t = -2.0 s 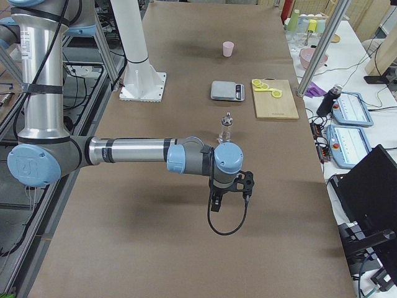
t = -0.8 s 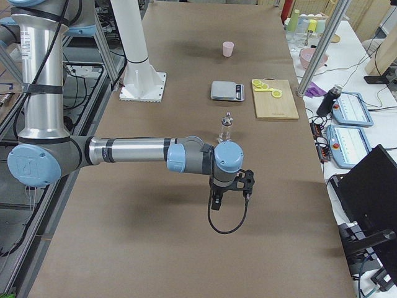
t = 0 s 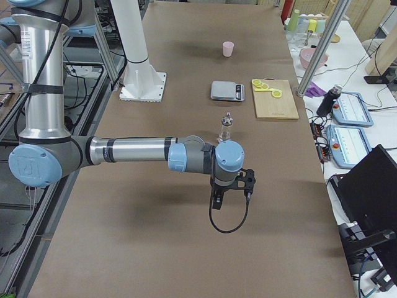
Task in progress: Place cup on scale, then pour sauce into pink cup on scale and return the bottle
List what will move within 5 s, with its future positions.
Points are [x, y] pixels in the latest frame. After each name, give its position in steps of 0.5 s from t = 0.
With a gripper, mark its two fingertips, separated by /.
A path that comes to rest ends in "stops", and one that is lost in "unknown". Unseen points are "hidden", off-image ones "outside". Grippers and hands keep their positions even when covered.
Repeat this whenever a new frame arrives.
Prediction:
robot's left gripper: outside outside outside outside outside/[229, 2] [226, 20]/[229, 25] [227, 36]/[229, 41] [226, 42]/[228, 48] [226, 46]/[227, 49] [228, 46]/[228, 46] [232, 47]/[233, 47]
robot's right gripper: [219, 182]/[216, 204] [225, 176]/[224, 198] [225, 177]/[224, 199] [225, 176]/[224, 198] [226, 175]/[224, 197] [225, 174]/[224, 195] stops

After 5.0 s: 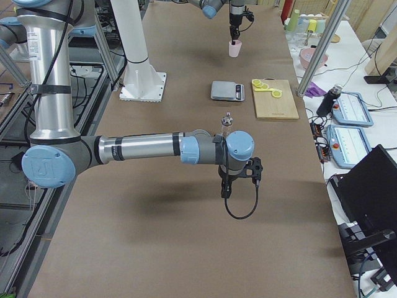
pink plastic cup: [234, 48] [228, 63] [227, 75] [226, 79] [225, 81] [225, 81] [225, 81] hidden hidden hidden hidden
robot's left gripper: [232, 47]/[232, 48] [225, 61]/[225, 61] [225, 73]/[225, 74] [222, 78]/[223, 78] [223, 79]/[223, 79] [222, 77]/[224, 81] [221, 67]/[226, 74] [219, 55]/[222, 61] [220, 50]/[224, 56] stops
robot's right gripper: [225, 172]/[224, 193] [225, 170]/[224, 191] [225, 170]/[224, 191] [225, 170]/[224, 191] [225, 169]/[224, 190] [225, 169]/[224, 190] [227, 160]/[227, 181] [223, 127]/[229, 145] [228, 100]/[237, 116] [229, 96]/[237, 112] [218, 110]/[224, 125]

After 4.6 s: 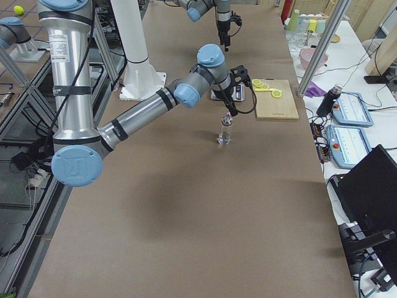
robot's right gripper: [227, 100]/[234, 116] [215, 111]/[221, 126] [208, 115]/[214, 129] [207, 117]/[213, 130] [209, 124]/[216, 136] [213, 124]/[220, 136] [216, 126]/[223, 137] [219, 128]/[226, 140] [221, 131]/[228, 143] [223, 127]/[230, 139] [225, 128]/[230, 138]

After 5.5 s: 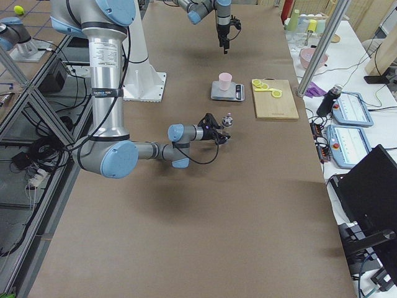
clear glass sauce bottle: [226, 130] [231, 117] [236, 105] [236, 94] [233, 87] [230, 88] [230, 88] [232, 88] [234, 87] stops
robot's left gripper: [221, 50]/[225, 56] [221, 50]/[225, 56] [222, 49]/[226, 55] [225, 42]/[228, 49] [228, 36]/[229, 43] stops
robot's right gripper: [225, 128]/[230, 137] [230, 113]/[235, 122] [235, 106]/[241, 112] [236, 99]/[243, 101] [232, 92]/[238, 90] [230, 93]/[235, 88] [230, 94]/[236, 86] [234, 92]/[239, 84] stops

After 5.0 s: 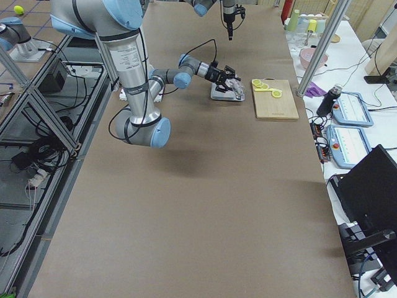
clear glass sauce bottle: [235, 87] [234, 87] [233, 89] [233, 94] [234, 99] [236, 112] [238, 128] [240, 139] [240, 140] stops
robot's right gripper: [236, 91]/[241, 82] [234, 92]/[240, 84] [233, 94]/[238, 91] [234, 98]/[239, 99] [233, 101]/[238, 108] [237, 108]/[241, 117] [239, 129]/[242, 138] [241, 137]/[244, 147] [240, 139]/[243, 149] stops

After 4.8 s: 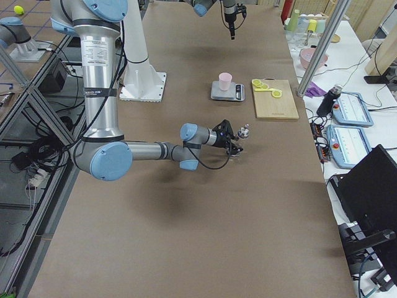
robot's left gripper: [231, 34]/[232, 42] [231, 34]/[232, 42] [231, 34]/[232, 42] [231, 34]/[232, 42] [231, 34]/[232, 42] [230, 34]/[232, 42] [230, 34]/[232, 42] [231, 34]/[232, 42] [230, 35]/[231, 43] [231, 30]/[233, 38] [234, 7]/[234, 14]
robot's right gripper: [239, 140]/[243, 150] [238, 138]/[243, 150] [236, 138]/[241, 152] [230, 138]/[235, 153] [219, 132]/[224, 147] [213, 127]/[219, 144] [234, 129]/[238, 148] [244, 140]/[245, 160] [251, 165]/[244, 182] [253, 174]/[247, 191] [247, 178]/[247, 197]

